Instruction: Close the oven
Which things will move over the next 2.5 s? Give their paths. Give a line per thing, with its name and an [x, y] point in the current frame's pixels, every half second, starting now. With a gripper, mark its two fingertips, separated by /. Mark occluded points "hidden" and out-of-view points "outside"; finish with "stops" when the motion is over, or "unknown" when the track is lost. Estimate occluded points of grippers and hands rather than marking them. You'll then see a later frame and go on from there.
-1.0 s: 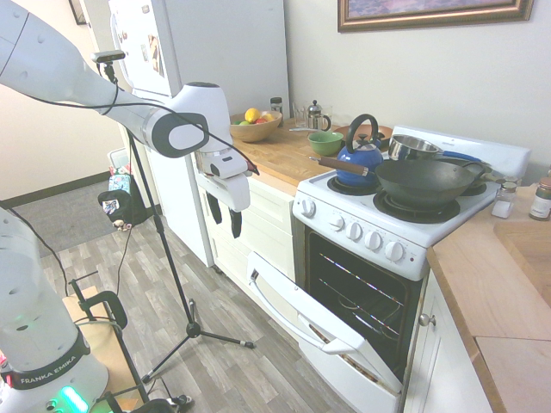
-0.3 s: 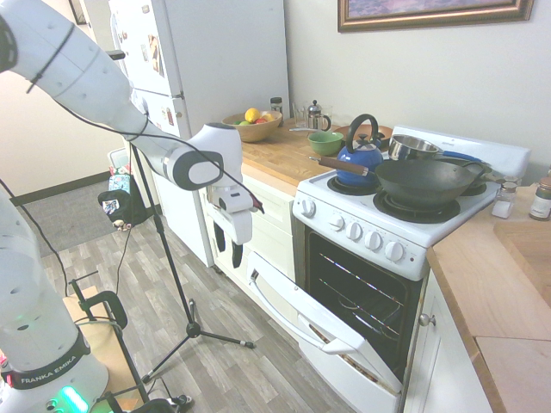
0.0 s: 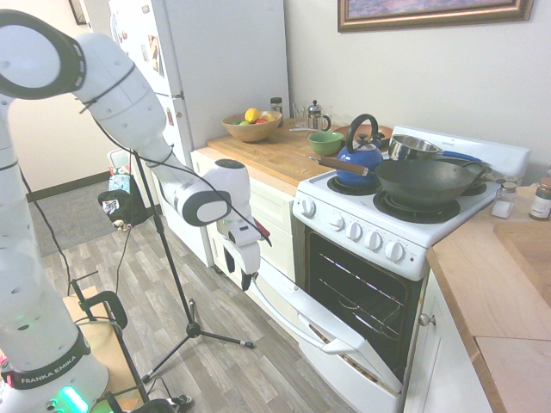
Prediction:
white oven door: [322, 324] [322, 324] [322, 324] [327, 318] [339, 308] [350, 304]
gripper: [245, 287]/[233, 270] [265, 298]/[251, 282] [283, 306]/[269, 290] [285, 291]/[270, 277] [300, 266]/[284, 254] [322, 258]/[305, 246]

